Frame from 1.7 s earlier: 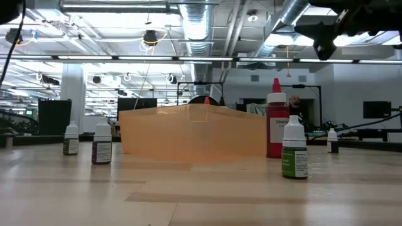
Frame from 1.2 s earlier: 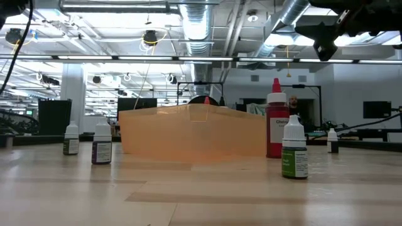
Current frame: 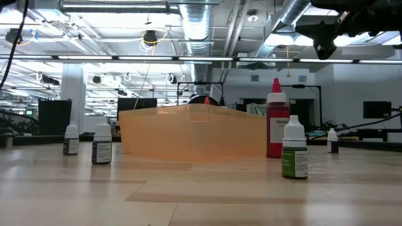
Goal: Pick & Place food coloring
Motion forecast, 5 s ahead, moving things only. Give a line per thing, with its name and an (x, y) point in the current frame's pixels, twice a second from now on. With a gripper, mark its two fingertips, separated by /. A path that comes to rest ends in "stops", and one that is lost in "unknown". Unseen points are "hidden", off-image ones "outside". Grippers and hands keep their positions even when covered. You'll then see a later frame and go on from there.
green-capped food coloring bottle: hidden hidden hidden hidden hidden hidden hidden hidden (2, 78) (70, 6) (83, 1)
robot's left gripper: outside outside outside outside outside outside outside outside (8, 63)/(9, 54) outside outside

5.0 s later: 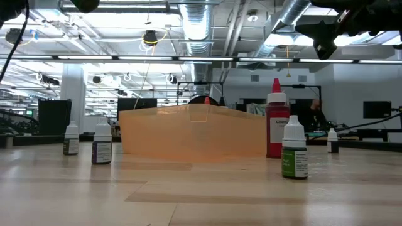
green-capped food coloring bottle: (83, 1) (118, 11) (154, 21) (180, 32) (199, 49) (199, 76) (195, 108) hidden hidden hidden hidden
robot's left gripper: outside outside (155, 7)/outside (183, 19)/(190, 11) (200, 40)/(208, 37) (200, 66)/(208, 63) (195, 99)/(203, 99) (195, 112)/(201, 112) stops
robot's right gripper: (308, 6)/(296, 27) (308, 6)/(296, 27) (308, 6)/(296, 27) (308, 6)/(296, 27) (308, 8)/(296, 29) (309, 15)/(297, 35) stops

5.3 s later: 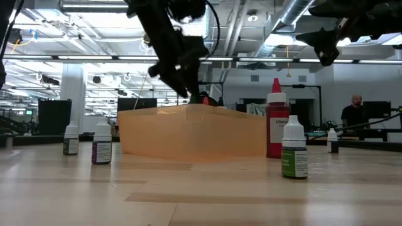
large red food coloring bottle: (277, 121) (277, 121) (277, 121) (277, 121) (277, 121) (277, 121) (277, 121) (275, 116) (268, 90) (260, 65) (241, 39)
robot's left gripper: (187, 96)/(198, 95) (162, 55)/(170, 52) (156, 50)/(161, 41) (130, 57)/(129, 42) (112, 48)/(107, 31) (103, 52)/(97, 34) (102, 57)/(96, 40) (101, 61)/(95, 45) (100, 64)/(94, 47) (97, 71)/(93, 54) (96, 72)/(93, 55)
robot's right gripper: (307, 16)/(297, 37) (307, 13)/(296, 34) (307, 13)/(296, 34) (306, 34)/(294, 54) (300, 62)/(286, 77) (288, 87)/(276, 99) (278, 98)/(268, 109) (273, 100)/(264, 109) (276, 100)/(271, 105) (263, 51)/(256, 60) (235, 13)/(232, 23)

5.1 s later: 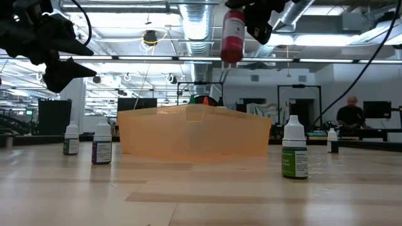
large red food coloring bottle: (234, 33) (227, 42) (235, 69) (234, 111) (234, 116) (233, 122) stops
robot's left gripper: (96, 73)/(93, 54) (96, 73)/(93, 54) (96, 73)/(93, 54) (96, 73)/(93, 54) (96, 73)/(93, 54) (96, 73)/(93, 54) (96, 73)/(93, 54) (95, 75)/(93, 56) (98, 58)/(89, 38) (95, 51)/(83, 30) (93, 36)/(76, 13)
robot's right gripper: (227, 12)/(227, 23) (219, 22)/(222, 33) (231, 58)/(235, 63) (226, 98)/(230, 99) (227, 105)/(230, 105) (229, 98)/(232, 98) (241, 59)/(242, 60) (269, 25)/(268, 28) (297, 36)/(294, 39) (344, 9)/(339, 16) (363, 15)/(357, 22)

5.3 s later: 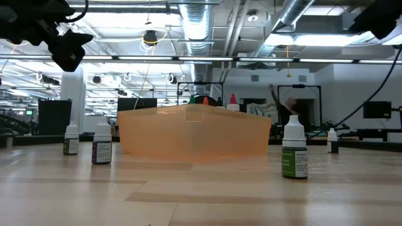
robot's right gripper: (355, 25)/(351, 30) (348, 30)/(345, 35) outside outside outside outside outside outside outside outside outside

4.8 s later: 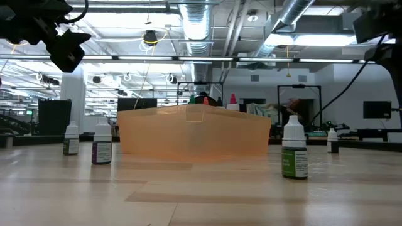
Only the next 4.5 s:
large pink food coloring bottle: hidden hidden hidden hidden hidden hidden (319, 48) (286, 17) (277, 12) (263, 18)
robot's right gripper: outside outside outside outside outside (378, 81)/(366, 83) (327, 40)/(319, 44) (296, 6)/(290, 12) outside/(283, 3) (270, 5)/(268, 10)

